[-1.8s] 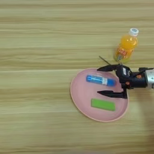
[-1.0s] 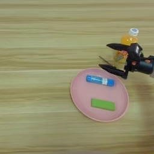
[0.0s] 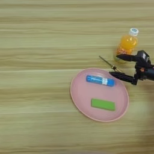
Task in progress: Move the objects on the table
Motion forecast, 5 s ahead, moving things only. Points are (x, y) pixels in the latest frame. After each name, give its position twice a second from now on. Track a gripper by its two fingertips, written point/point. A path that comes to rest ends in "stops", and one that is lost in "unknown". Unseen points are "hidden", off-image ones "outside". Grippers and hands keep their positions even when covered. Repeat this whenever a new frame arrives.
pink plate: (100, 95) (100, 95) (100, 95) (100, 95) (98, 95) (97, 96) stops
blue glue stick: (100, 81) (100, 81) (100, 81) (100, 81) (99, 81) (98, 81) stops
yellow-handled screwdriver: (113, 67) (113, 67) (113, 67) (113, 67) (113, 67) (113, 67) (113, 67) (113, 67) (112, 68) (111, 66) (104, 56)
black robot gripper: (116, 56)/(109, 72) (121, 58)/(114, 73) (125, 62)/(117, 76) (129, 66)/(120, 80) (125, 69)/(118, 81) (122, 69)/(117, 80) (119, 68)/(115, 78) (118, 69)/(113, 76) (118, 69)/(114, 73) (116, 67)/(113, 70) (110, 57)/(108, 62)

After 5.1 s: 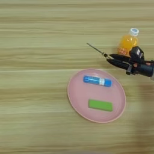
yellow-handled screwdriver: (103, 54) (94, 64) (94, 78) (94, 88) (95, 89) (96, 92) stops
black robot gripper: (109, 55)/(106, 59) (101, 64)/(100, 70) (101, 76)/(100, 83) (101, 86)/(101, 92) (102, 87)/(102, 94) (102, 90)/(102, 97) (102, 88)/(102, 99) (100, 77)/(101, 95) (104, 47)/(98, 70) (123, 16)/(107, 34) (141, 3)/(119, 16)

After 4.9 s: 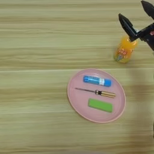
orange juice bottle: (126, 47) (126, 47) (126, 47) (126, 47) (126, 44) (126, 41) (120, 43) (113, 46) (106, 49) (105, 50) (105, 50)
black robot gripper: (141, 1)/(119, 14) (139, 13)/(117, 23) (136, 23)/(116, 31) (134, 28)/(115, 36) (134, 28)/(117, 34) (133, 27)/(118, 33) (127, 29)/(112, 35) (119, 32)/(105, 39) (111, 35)/(98, 43) (111, 37)/(95, 47) (113, 39)/(93, 51)

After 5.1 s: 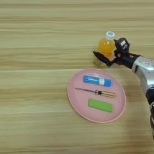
pink plate: (96, 96) (96, 96) (96, 96) (96, 96) (96, 96) (96, 96) (96, 96) (97, 95) (97, 93) (97, 92) (97, 90)
blue glue stick: (97, 81) (97, 81) (97, 81) (97, 81) (97, 81) (97, 81) (97, 81) (97, 80) (97, 79) (97, 77) (97, 76)
green rectangular block: (100, 105) (100, 105) (100, 105) (100, 105) (100, 105) (100, 105) (100, 105) (100, 105) (100, 103) (100, 101) (101, 100)
yellow-handled screwdriver: (96, 92) (96, 92) (96, 92) (96, 92) (96, 92) (96, 92) (96, 92) (96, 92) (96, 90) (96, 89) (96, 87)
black robot gripper: (114, 39)/(93, 51) (112, 36)/(95, 47) (113, 28)/(96, 40) (111, 20)/(95, 37) (105, 31)/(95, 55) (100, 52)/(99, 79) (96, 70)/(100, 99) (92, 82)/(99, 109) (93, 84)/(99, 108) (94, 86)/(99, 107) (95, 88)/(99, 105)

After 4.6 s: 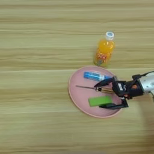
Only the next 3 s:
pink plate: (97, 92) (97, 90) (97, 88) (97, 86) stops
blue glue stick: (97, 77) (97, 75) (97, 74) (96, 72) stops
green rectangular block: (100, 101) (101, 99) (101, 97) (102, 95) (106, 81) (117, 72) (129, 64)
yellow-handled screwdriver: (96, 89) (96, 87) (96, 85) (96, 83) stops
black robot gripper: (94, 87)/(99, 107) (95, 88)/(99, 104) (96, 90)/(100, 102) (97, 91)/(100, 100) (103, 77)/(104, 86) (115, 68)/(114, 76) (127, 60)/(126, 68)

